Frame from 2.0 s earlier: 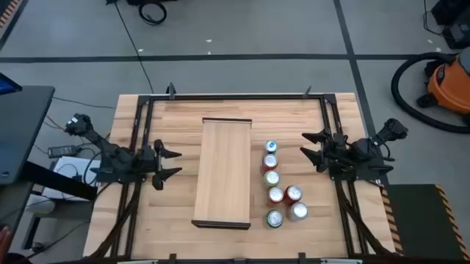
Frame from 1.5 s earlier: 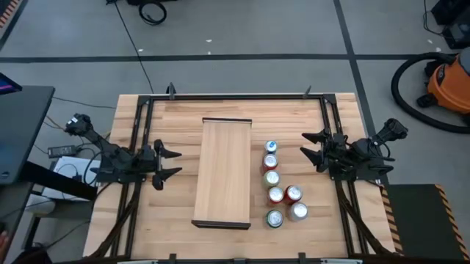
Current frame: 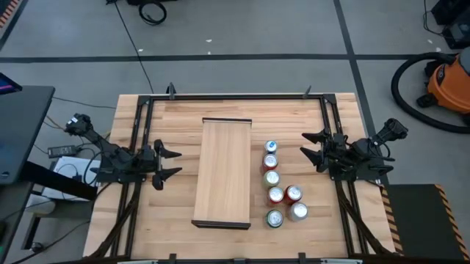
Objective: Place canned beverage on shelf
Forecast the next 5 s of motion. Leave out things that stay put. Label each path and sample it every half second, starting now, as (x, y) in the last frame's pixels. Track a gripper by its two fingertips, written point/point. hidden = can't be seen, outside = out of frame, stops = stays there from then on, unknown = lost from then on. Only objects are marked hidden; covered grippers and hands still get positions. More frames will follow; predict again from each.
robot's left gripper: (182, 156)/(182, 169) (182, 155)/(182, 169) (175, 130)/(178, 138) (178, 130)/(180, 139) (204, 129)/(210, 143) (240, 134)/(244, 149) (259, 132)/(263, 146) (272, 131)/(276, 145) (274, 133)/(277, 148) (271, 138)/(274, 152) (271, 140)/(273, 151)
robot's right gripper: (300, 148)/(302, 134) (300, 148)/(302, 134) (302, 146)/(303, 133) (303, 145)/(304, 132) (297, 148)/(300, 135) (292, 154)/(296, 139) (291, 157)/(295, 142) (291, 160)/(295, 145) stops

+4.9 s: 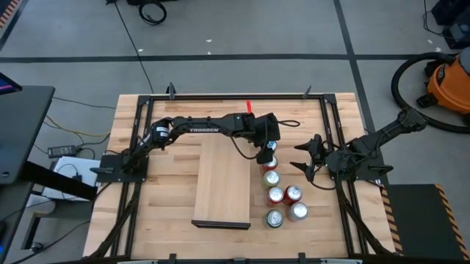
slim silver can with blue tab: (270, 149) (272, 145) (273, 137) (245, 138) (233, 136) (233, 132) (233, 129) (232, 127) (232, 129) (231, 132) (231, 134)
robot's left gripper: (271, 139)/(273, 152) (272, 139)/(273, 150) (275, 126)/(275, 139) (251, 125)/(250, 138) (233, 127)/(232, 139) (238, 118)/(239, 131) (236, 117)/(237, 132) (230, 115)/(235, 130) (230, 119)/(232, 132) (230, 121)/(230, 134) (230, 123)/(227, 137)

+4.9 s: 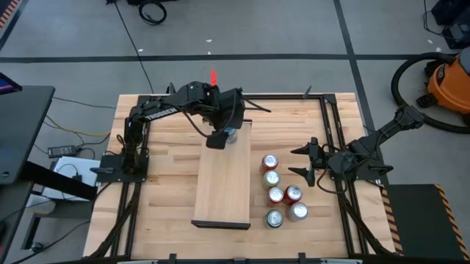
robot's left gripper: (230, 123)/(227, 137) (230, 123)/(228, 138) (228, 121)/(231, 137) (230, 122)/(229, 136) (233, 122)/(228, 135) (233, 119)/(231, 136) (230, 118)/(236, 135) (223, 117)/(235, 131) (223, 120)/(235, 131) (227, 124)/(231, 138) (232, 123)/(227, 137)

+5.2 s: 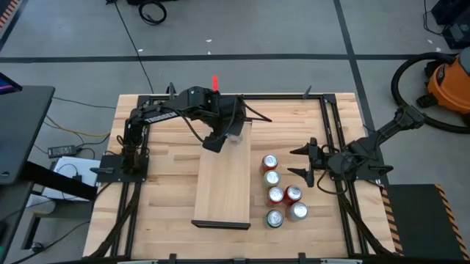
slim silver can with blue tab: (234, 133) (225, 131) (223, 128) (220, 125) (216, 133) stops
robot's left gripper: (232, 123)/(226, 137) (226, 122)/(222, 136) (224, 117)/(218, 132) (218, 110)/(214, 124) (215, 124)/(210, 137) (214, 120)/(209, 135) (216, 120)/(212, 138) (217, 120)/(214, 138) (220, 118)/(217, 137) (215, 110)/(218, 129) (211, 107)/(221, 124)

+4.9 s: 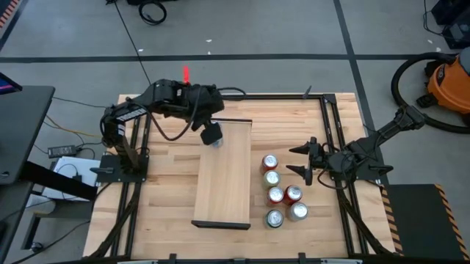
slim silver can with blue tab: (215, 135) (217, 134) hidden hidden hidden hidden hidden (219, 133) (216, 130) (212, 126) (211, 127)
robot's left gripper: (212, 108)/(220, 126) (212, 116)/(224, 131) (208, 117)/(222, 130) (210, 122)/(223, 135) (212, 126)/(223, 138) (215, 126)/(221, 138) (216, 126)/(219, 139) (218, 121)/(221, 134) (215, 114)/(217, 128) (211, 117)/(214, 130) (206, 117)/(209, 128)

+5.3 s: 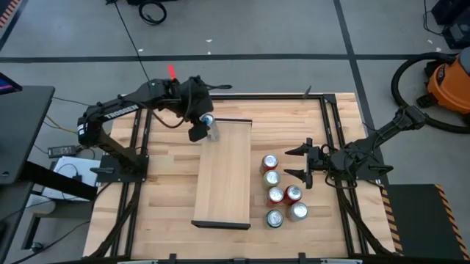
robot's left gripper: (207, 117)/(209, 129) (207, 119)/(209, 134) (208, 111)/(211, 128) (215, 130)/(217, 148) (218, 174)/(217, 189) (224, 181)/(222, 192) (210, 160)/(211, 171) (210, 157)/(211, 168) (208, 140)/(212, 155) (212, 129)/(216, 143) (212, 132)/(217, 146)
robot's right gripper: (284, 170)/(285, 153) (284, 170)/(285, 153) (284, 170)/(285, 153) (284, 170)/(286, 153) (280, 169)/(283, 152) (274, 165)/(277, 149) (268, 165)/(271, 148) (263, 164)/(266, 147) (263, 161)/(267, 143) (266, 159)/(271, 141) (268, 158)/(276, 142)

